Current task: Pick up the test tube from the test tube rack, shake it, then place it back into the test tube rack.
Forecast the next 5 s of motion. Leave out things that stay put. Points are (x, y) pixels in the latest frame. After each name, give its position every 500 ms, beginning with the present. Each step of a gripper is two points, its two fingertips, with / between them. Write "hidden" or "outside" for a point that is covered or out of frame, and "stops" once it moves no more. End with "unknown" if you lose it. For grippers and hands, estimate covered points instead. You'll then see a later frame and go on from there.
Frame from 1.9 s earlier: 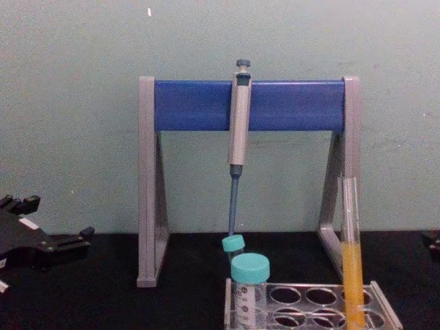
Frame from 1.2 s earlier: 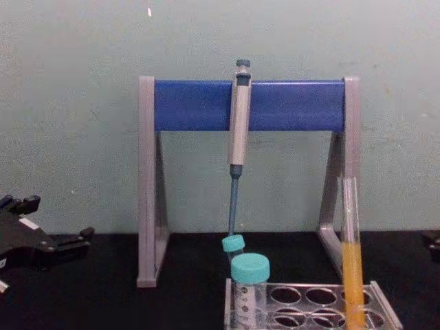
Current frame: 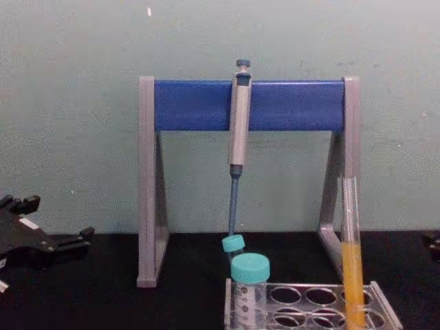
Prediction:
robot's right gripper: (429, 237)/outside (429, 237)/outside (429, 237)/outside (429, 237)/outside (420, 252)/outside (399, 268)/outside (353, 254)/(397, 236) (329, 252)/(373, 236) (316, 253)/(360, 238) (315, 257)/(360, 242) (317, 255)/(356, 243)

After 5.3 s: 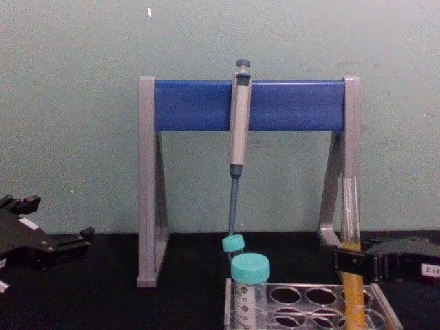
glass test tube with orange liquid: (352, 260) (353, 260) (353, 258) (356, 248) (360, 221) (355, 183) (350, 175) (368, 180) (340, 198) (330, 178) (352, 172)
robot's right gripper: (324, 252)/(350, 244) (334, 250)/(344, 247) (333, 248)/(343, 244) (334, 238)/(344, 234) (346, 206)/(357, 201) (339, 166)/(350, 162) (324, 160)/(335, 157) (356, 168)/(368, 164) (317, 185)/(328, 181) (303, 162)/(314, 159) (335, 159)/(346, 156)

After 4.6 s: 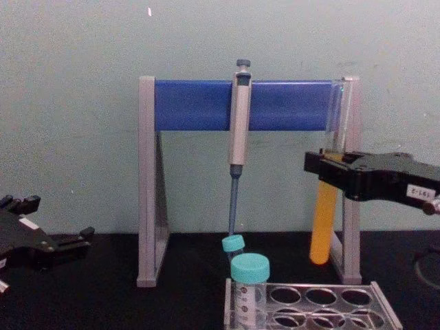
glass test tube with orange liquid: (331, 173) (357, 172) (340, 179) (323, 187) (307, 195) (330, 190) (354, 185) (348, 191) (334, 199) (325, 193) (341, 182)
robot's right gripper: (310, 160)/(321, 156) (336, 159)/(348, 156) (353, 169)/(364, 165) (340, 195)/(350, 190) (287, 180)/(297, 176) (330, 168)/(341, 165) (339, 169)/(350, 166) (354, 175)/(365, 172) (327, 192)/(337, 188) (295, 178)/(306, 174) (326, 167)/(337, 164)

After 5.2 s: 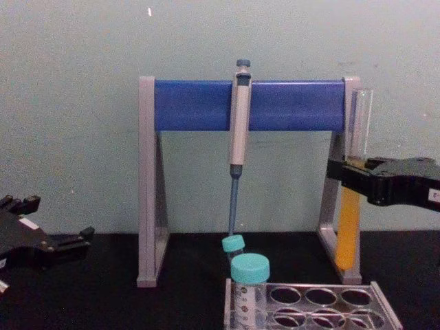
glass test tube with orange liquid: (353, 179) (354, 181) (354, 181) (355, 181) (364, 189) (368, 205) (367, 209) (366, 219) (363, 233) (361, 245) (359, 254)
robot's right gripper: (334, 166)/(345, 163) (334, 167)/(345, 164) (334, 168)/(345, 165) (334, 167)/(345, 164) (344, 177)/(355, 173) (346, 194)/(357, 190) (346, 196)/(357, 191) (345, 205)/(356, 201) (342, 219)/(353, 215) (341, 232)/(352, 227) (338, 243)/(348, 238)

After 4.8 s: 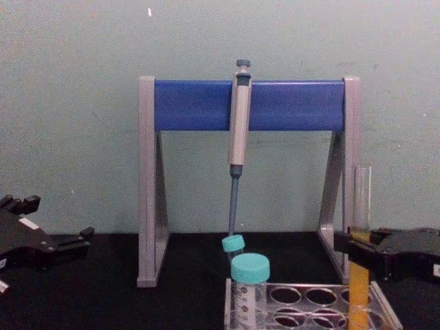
glass test tube with orange liquid: (360, 252) (357, 257) (354, 261) stops
robot's right gripper: (339, 239)/(350, 235) (335, 248)/(346, 243) (335, 250)/(345, 246) (328, 251)/(349, 242) (318, 256)/(359, 238) (327, 256)/(371, 236) (390, 247)/(438, 228) (411, 270)/outside (399, 299)/outside (395, 303)/outside (396, 303)/outside

